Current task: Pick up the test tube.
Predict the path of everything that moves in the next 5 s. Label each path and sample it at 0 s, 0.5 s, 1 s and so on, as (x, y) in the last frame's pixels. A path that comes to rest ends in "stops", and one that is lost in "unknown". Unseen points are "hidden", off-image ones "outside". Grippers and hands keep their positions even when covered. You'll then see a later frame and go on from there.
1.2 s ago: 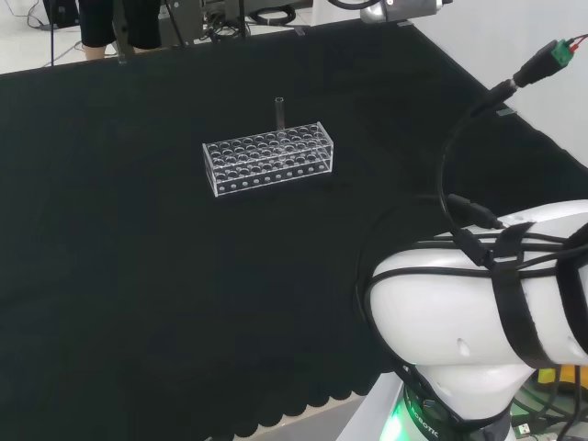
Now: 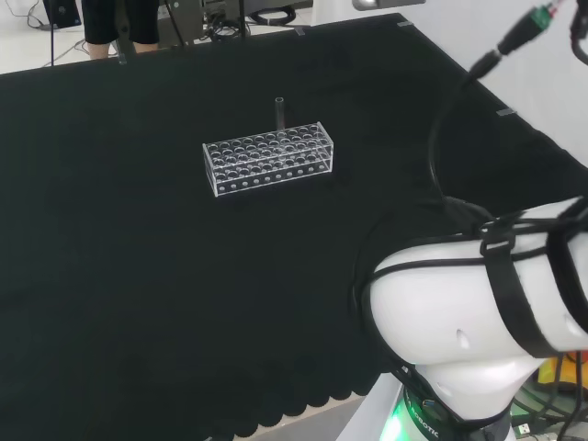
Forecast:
robot's hand: outside outside outside (273, 18) (275, 42) (275, 71) (274, 96) (273, 105) (274, 110) (270, 112) (269, 112)

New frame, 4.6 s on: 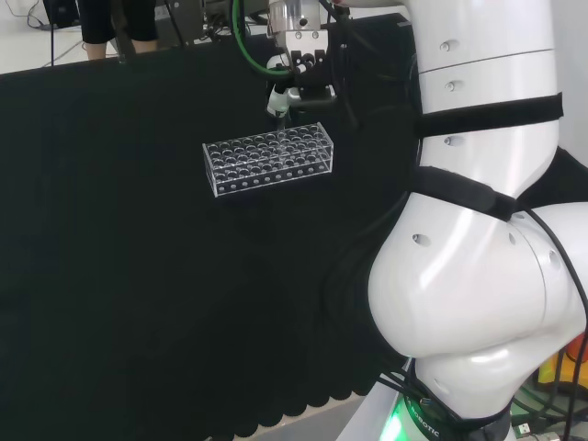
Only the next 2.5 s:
clear glass test tube: (280, 127) (279, 128) (279, 128) (280, 122) (279, 109) (277, 98)
robot's hand: (270, 111) (269, 110) (268, 103) (271, 99) (272, 83) (272, 62)

